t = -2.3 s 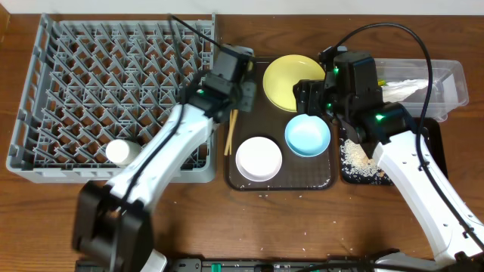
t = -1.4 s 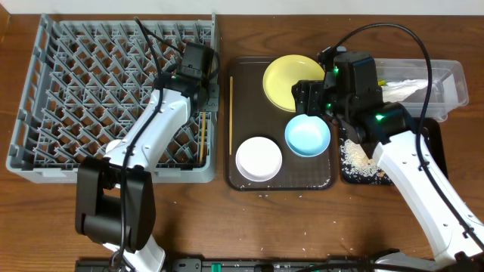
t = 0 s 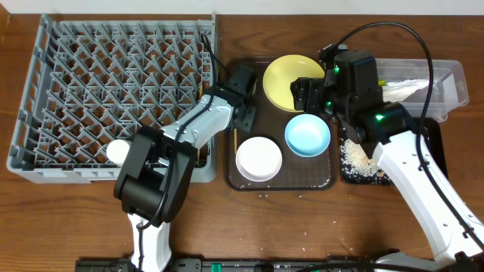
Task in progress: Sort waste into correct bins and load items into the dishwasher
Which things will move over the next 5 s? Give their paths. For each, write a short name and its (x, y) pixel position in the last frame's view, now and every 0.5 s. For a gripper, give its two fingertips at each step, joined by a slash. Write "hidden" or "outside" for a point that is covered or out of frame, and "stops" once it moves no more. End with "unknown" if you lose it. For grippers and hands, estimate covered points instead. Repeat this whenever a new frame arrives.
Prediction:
wooden chopstick: (234, 115) (233, 115) (232, 116) (232, 116) (233, 116) (237, 116) (237, 110) (231, 109) (220, 114) (209, 119) (207, 120)
robot's left gripper: (232, 115)/(247, 119) (234, 110)/(249, 113) (238, 112)/(250, 114) (236, 110)/(248, 112) (231, 112)/(243, 115) (236, 117)/(238, 117) (235, 118)/(237, 119) (220, 88)/(221, 89) (199, 105)/(200, 105) (200, 111)/(206, 112) (219, 99)/(237, 101)

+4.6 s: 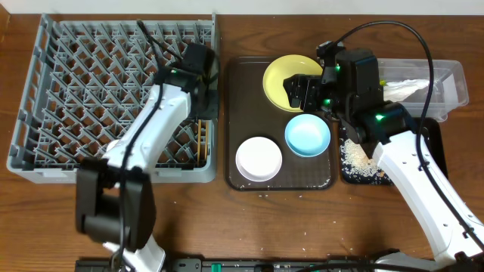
light blue bowl: (307, 135) (307, 135) (308, 135) (311, 135) (312, 136) (308, 138) (308, 141) (302, 135) (250, 97) (154, 74) (136, 81)
robot's left gripper: (200, 109)/(206, 110) (228, 103)/(247, 106) (276, 118)/(294, 126) (287, 134)/(297, 137) (293, 130)/(297, 132) (292, 130)/(293, 131) (284, 127)/(292, 130) (290, 131)/(291, 132) (227, 84)/(228, 84) (126, 68)/(128, 68) (106, 77)/(107, 78)
robot's right gripper: (285, 83)/(312, 83) (287, 81)/(315, 82) (321, 91)/(351, 98) (359, 87)/(389, 103) (358, 86)/(388, 102) (358, 86)/(388, 102) (358, 86)/(388, 102) (358, 86)/(388, 102) (357, 85)/(387, 101) stops

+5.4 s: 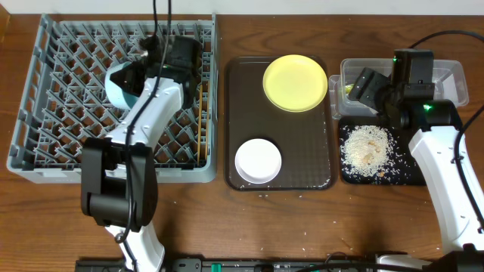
light blue bowl: (122, 85) (133, 86) (140, 94) (153, 108) (154, 108) (154, 108) (154, 108) hidden hidden (154, 108) (154, 108)
pale pink bowl: (258, 161) (258, 161) (258, 161) (258, 161) (258, 161) (259, 162) (267, 159) (227, 127) (158, 101) (90, 90) (75, 98)
robot's left gripper: (114, 78)/(115, 79) (130, 78)/(131, 79) (143, 79)/(150, 85) (167, 79)/(180, 89) (236, 114)/(256, 124) (237, 153)/(254, 161) (245, 162)/(246, 162) (219, 112)/(220, 112) (82, 84)/(83, 84) (62, 86)/(63, 86) (63, 97)/(65, 98)

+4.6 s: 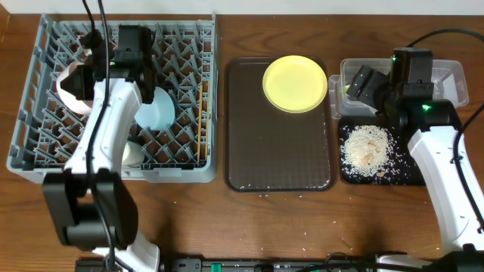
pale pink bowl: (76, 88) (75, 100) (80, 99) (85, 97) (92, 95) (101, 99) (110, 103) (116, 104) (116, 104) (116, 104) hidden
robot's left gripper: (64, 87)/(65, 87) (64, 97)/(65, 97) (66, 96)/(67, 96) (79, 90)/(80, 90) (91, 88)/(94, 88) (93, 84)/(106, 87) (118, 75)/(139, 80) (141, 96)/(143, 96) (143, 97)/(144, 97) (140, 91)/(148, 90) (142, 79)/(169, 75)
robot's right gripper: (355, 79)/(387, 96) (355, 79)/(387, 96) (355, 79)/(388, 96) (354, 79)/(388, 97) (354, 79)/(388, 97) (354, 79)/(388, 97) (352, 79)/(386, 97) (352, 79)/(385, 97) (352, 79)/(385, 97) (352, 79)/(385, 96) (327, 85)/(358, 97)

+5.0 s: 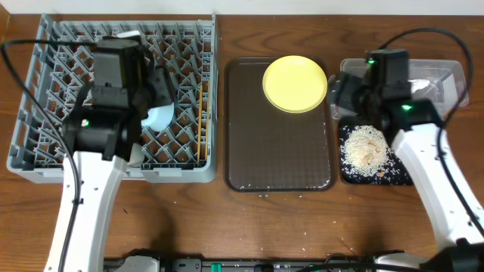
yellow plate: (295, 83) (295, 83) (293, 84) (292, 85) (292, 85) (287, 87) (279, 92) (272, 96) (272, 92) (268, 91) (257, 97)
robot's left gripper: (142, 79)/(169, 75) (179, 91)/(204, 90) (180, 98)/(205, 95) (180, 100)/(205, 98) (180, 102)/(205, 99) (180, 106)/(205, 103) (180, 105)/(205, 102) (180, 105)/(205, 102) (189, 89)/(221, 88) (218, 96)/(249, 101) (229, 97)/(237, 98)
robot's right gripper: (327, 85)/(358, 97) (308, 105)/(327, 114) (300, 98)/(316, 109) (300, 99)/(313, 109) (287, 91)/(303, 96) (277, 103)/(294, 117) (289, 113)/(291, 114) (294, 113)/(294, 113) (312, 95)/(312, 95) (288, 92)/(288, 92) (274, 94)/(274, 94)

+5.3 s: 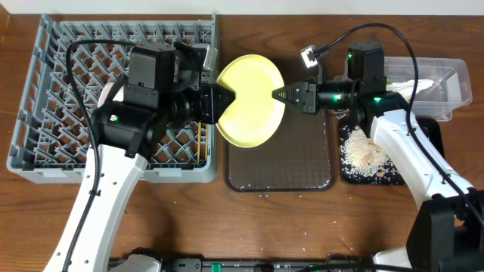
yellow plate: (250, 100) (192, 93) hidden hidden hidden hidden hidden hidden hidden hidden hidden
robot's left gripper: (228, 93)/(233, 94) (157, 86)/(162, 87) (68, 92)/(73, 92) (74, 86)/(79, 88) (82, 89)/(90, 92) (82, 85)/(87, 86) (80, 87)/(85, 88) (77, 84)/(82, 85) (70, 86)/(75, 87) (72, 83)/(77, 84) (85, 88)/(89, 89)
robot's right gripper: (273, 94)/(275, 93) (280, 87)/(290, 84) (283, 83)/(296, 82) (283, 86)/(297, 85) (283, 89)/(297, 88) (283, 89)/(297, 89) stops

